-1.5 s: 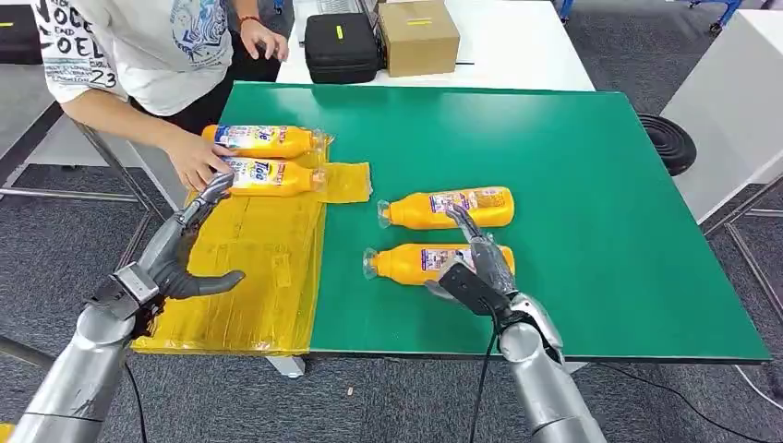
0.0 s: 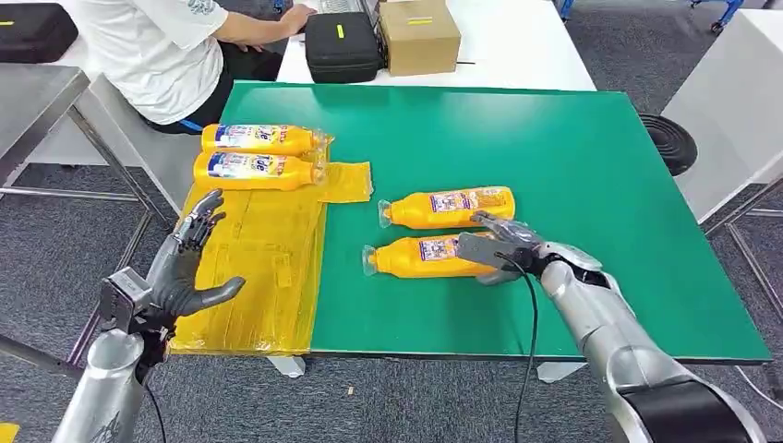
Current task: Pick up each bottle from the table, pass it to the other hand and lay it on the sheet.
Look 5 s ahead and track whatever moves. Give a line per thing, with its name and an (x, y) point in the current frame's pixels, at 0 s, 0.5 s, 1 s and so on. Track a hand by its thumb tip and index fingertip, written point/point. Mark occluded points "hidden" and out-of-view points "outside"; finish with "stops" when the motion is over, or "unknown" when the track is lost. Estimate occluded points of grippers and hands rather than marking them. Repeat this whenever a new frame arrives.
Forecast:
orange detergent bottle: (439, 256) (437, 260) (434, 264) (433, 265) (427, 267) (401, 259) (370, 248) (345, 249) (328, 266) (312, 283) (313, 282)
left robot hand: (242, 281)/(220, 191) (244, 283)/(223, 193) (246, 284)/(226, 195) (250, 278)/(231, 191) (249, 283)/(231, 196) (259, 285)/(250, 204) (273, 287)/(274, 213) (286, 288)/(294, 217) (296, 288)/(306, 216) (307, 288)/(318, 215) (317, 293)/(321, 230)
right robot hand: (478, 279)/(472, 215) (475, 286)/(464, 224) (471, 292)/(455, 233) (472, 292)/(456, 241) (467, 295)/(450, 245) (437, 297)/(431, 243) (401, 297)/(410, 240) (372, 305)/(389, 245) (355, 322)/(370, 264) (338, 340)/(351, 283) (337, 341)/(353, 283)
human hand on the left: (301, 17)/(316, 11) (299, 13)/(314, 10) (297, 10)/(312, 9) (295, 9)/(310, 10) (295, 10)/(310, 11) (294, 9)/(309, 11) (294, 9)/(309, 10) (294, 8)/(308, 10) (294, 8)/(308, 10) (294, 7)/(308, 10) (284, 7)/(297, 15)
human hand on the right: (247, 51)/(261, 50) (258, 59)/(269, 59) (268, 66)/(278, 69) (269, 66)/(278, 69) (269, 67)/(278, 70) (269, 67)/(278, 69) (269, 66)/(278, 69) (269, 66)/(278, 69) outside outside outside

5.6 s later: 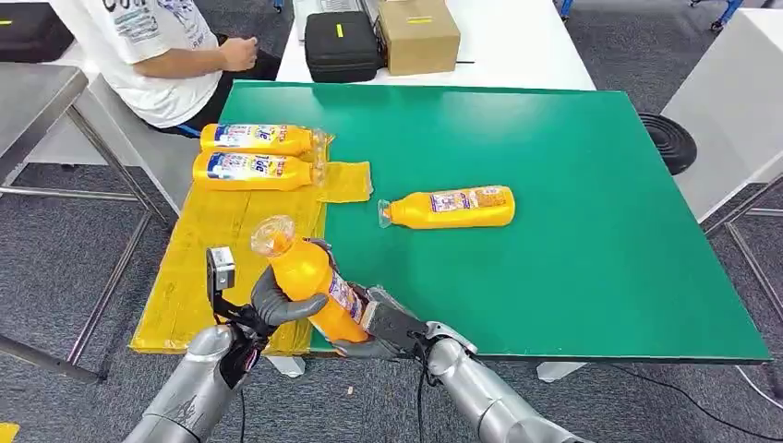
orange detergent bottle: (314, 283) (287, 258) (259, 233) (233, 209) (234, 231) (235, 270) (228, 263) (228, 264) (232, 267) (234, 272) (236, 277)
left robot hand: (325, 297)/(325, 242) (306, 270)/(289, 219) (287, 243)/(253, 195) (251, 229)/(248, 176) (242, 262)/(274, 212) (245, 300)/(284, 259) (243, 291)/(273, 253) (244, 293)/(281, 250) (247, 298)/(290, 251) (249, 304)/(295, 256) (252, 314)/(293, 256)
right robot hand: (334, 345)/(355, 286) (362, 321)/(367, 260) (390, 297)/(378, 234) (414, 291)/(407, 220) (418, 293)/(431, 209) (416, 292)/(436, 202) (417, 295)/(436, 206) (419, 295)/(438, 207) (420, 296)/(441, 208) stops
human hand on the left: (253, 39)/(257, 48) (245, 56)/(249, 65) (236, 74)/(242, 81) (232, 81)/(239, 88) (232, 82)/(239, 89) (232, 81)/(239, 88) (232, 82)/(239, 90) (232, 83)/(239, 91) (233, 84)/(239, 91) (234, 84)/(240, 92) (199, 47)/(210, 59)
human hand on the right: outside outside outside outside outside outside (264, 65)/(276, 67) (261, 67)/(272, 70) (255, 41)/(265, 52) (251, 54)/(261, 61) (250, 66)/(260, 70)

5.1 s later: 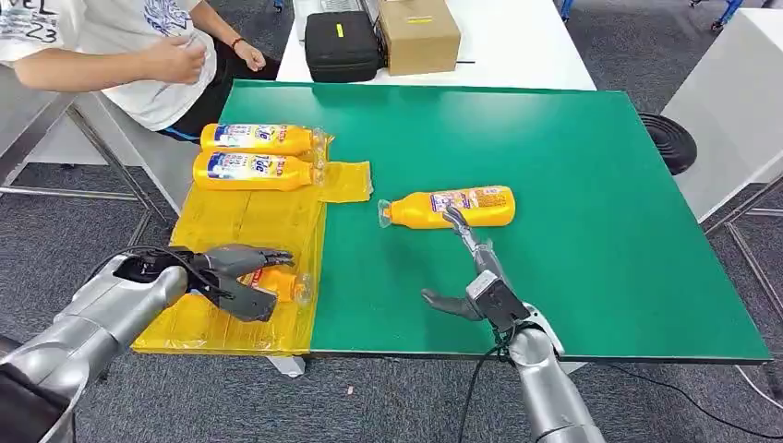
orange detergent bottle: (236, 278) (235, 278) (230, 277) (243, 219) stops
orange detergent bottle: (449, 208) (449, 208) (449, 208) (449, 208) (449, 208) (449, 229) (442, 233) (440, 237) (440, 240) (437, 245) (434, 243)
left robot hand: (252, 316)/(292, 256) (263, 311)/(296, 256) (303, 291)/(328, 209) (302, 281)/(305, 187) (296, 279)/(288, 187) (291, 266)/(269, 176) (293, 265)/(267, 176) (297, 266)/(272, 180) (299, 269)/(276, 184) (300, 265)/(277, 181) (299, 260)/(277, 179)
right robot hand: (423, 291)/(447, 207) (425, 285)/(448, 202) (439, 290)/(458, 209) (471, 253)/(492, 207) (509, 242)/(517, 176) (494, 257)/(492, 193) (486, 257)/(485, 192) (469, 267)/(464, 204) (468, 272)/(462, 214) (467, 275)/(461, 222) (463, 274)/(461, 224)
human hand on the left: (191, 38)/(203, 50) (174, 208)/(161, 233) (192, 247)/(182, 272) (204, 195)/(206, 214) (325, 163)/(324, 182) (394, 217)/(396, 241) (377, 148)/(381, 167) outside outside outside (245, 50)/(255, 69)
human hand on the right: (250, 66)/(259, 70) (253, 75)/(264, 78) (258, 78)/(270, 81) (259, 78)/(272, 81) (256, 77)/(268, 81) (253, 77)/(266, 81) (252, 77)/(264, 81) (253, 75)/(264, 79) (248, 70)/(260, 73) (247, 70)/(258, 74) (242, 72)/(253, 78)

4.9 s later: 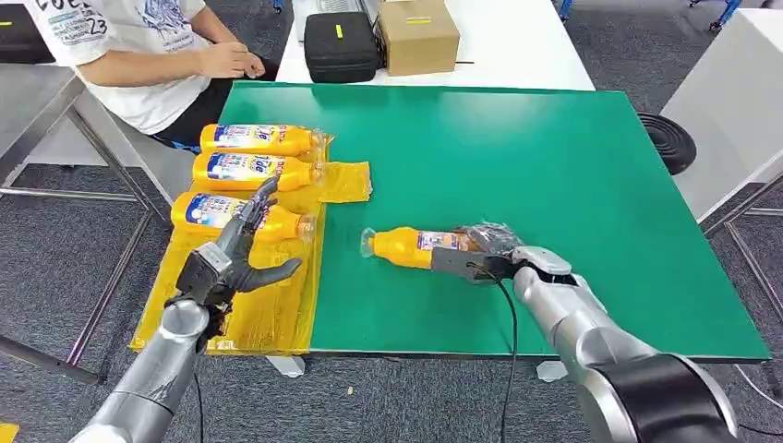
orange detergent bottle: (434, 250) (430, 216) (412, 198) (338, 241) (310, 251) (306, 252) (304, 256) (284, 247) (260, 234) (224, 231) (181, 234)
left robot hand: (300, 261)/(278, 177) (294, 259)/(276, 183) (295, 259)/(283, 188) (324, 268)/(322, 193) (332, 269)/(328, 193) (329, 269)/(323, 193) (326, 271)/(315, 217) (313, 261)/(292, 216) (296, 249)/(265, 210) (256, 250)/(238, 208) (199, 260)/(212, 209)
right robot hand: (466, 278)/(460, 229) (453, 257)/(463, 205) (430, 248)/(452, 193) (369, 285)/(380, 228) (338, 301)/(347, 240) (333, 306)/(343, 244) (329, 309)/(339, 247) (339, 313)/(347, 247) (353, 318)/(358, 247) (377, 312)/(388, 239) (408, 301)/(432, 225)
human hand on the left: (245, 48)/(254, 67) (247, 61)/(255, 77) (248, 72)/(255, 83) (245, 70)/(253, 78) (229, 72)/(241, 80) (98, 148)/(78, 171) (109, 114)/(97, 132) (113, 110)/(103, 126) (115, 113)/(106, 129) (119, 115)/(110, 131) (122, 117)/(114, 134)
human hand on the right: (246, 71)/(257, 76) (226, 74)/(238, 84) (210, 74)/(222, 89) (210, 67)/(221, 80) (202, 72)/(213, 84) (226, 78)/(246, 78) (228, 77)/(246, 78) (243, 76)/(258, 77) (261, 75)/(273, 76) (272, 57)/(284, 56) (279, 27)/(292, 23)

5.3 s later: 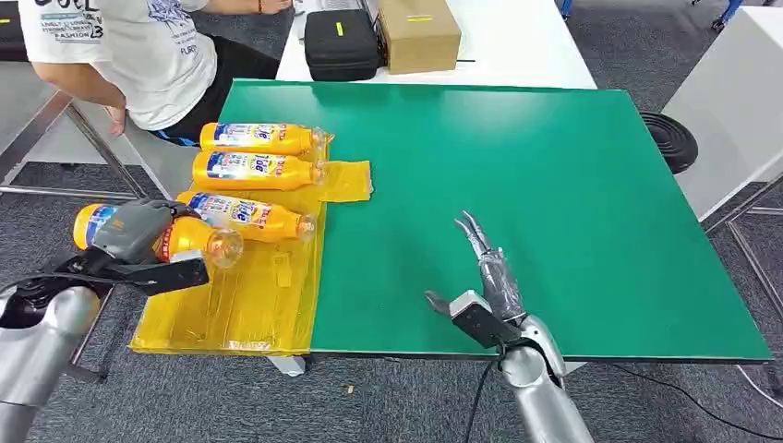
orange detergent bottle: (154, 236) (179, 249) (204, 262) (229, 275) (211, 273) (201, 273) stops
left robot hand: (165, 266)/(196, 210) (189, 278)/(220, 227) (212, 290)/(244, 243) (236, 302)/(268, 259) (219, 301)/(250, 256) (209, 301)/(242, 254) (211, 306)/(248, 253) (213, 310)/(254, 252) (229, 286)/(256, 221) (247, 274)/(253, 205) (267, 281)/(244, 212)
right robot hand: (427, 294)/(458, 217) (429, 292)/(461, 215) (431, 290)/(465, 214) (433, 289)/(469, 213) (428, 286)/(462, 210) (425, 284)/(459, 208) (425, 285)/(458, 209) (425, 285)/(458, 210) (425, 288)/(459, 214) (426, 293)/(465, 221) (428, 302)/(478, 234)
human hand on the right: (284, 9)/(297, 4) (287, 11)/(301, 5) (290, 13)/(305, 7) (294, 15)/(310, 9) (274, 45)/(289, 43) (262, 59)/(277, 60) (263, 49)/(278, 51) (263, 38)/(279, 42) (261, 62)/(275, 64) (261, 68)/(274, 68) (265, 45)/(279, 44)

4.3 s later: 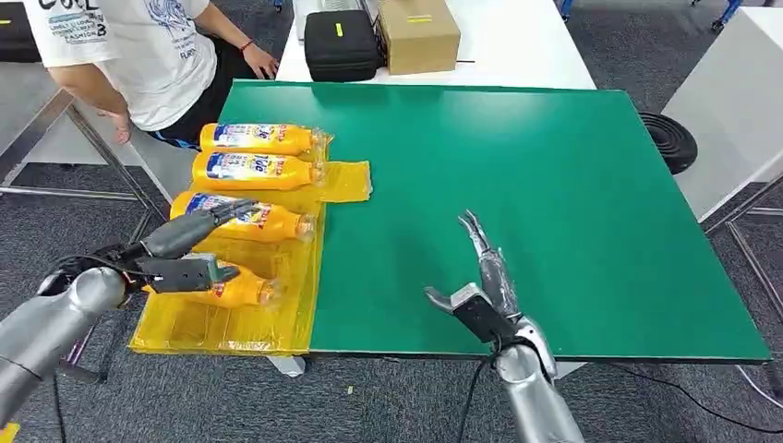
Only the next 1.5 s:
left robot hand: (239, 272)/(257, 202) (259, 279)/(248, 209) (279, 286)/(239, 217) (300, 292)/(230, 224)
right robot hand: (426, 290)/(460, 215) (427, 299)/(473, 228) (429, 307)/(486, 241) (431, 316)/(499, 255)
human hand on the right: (259, 77)/(273, 77) (263, 54)/(277, 53) (268, 31)/(281, 30) (272, 7)/(285, 6)

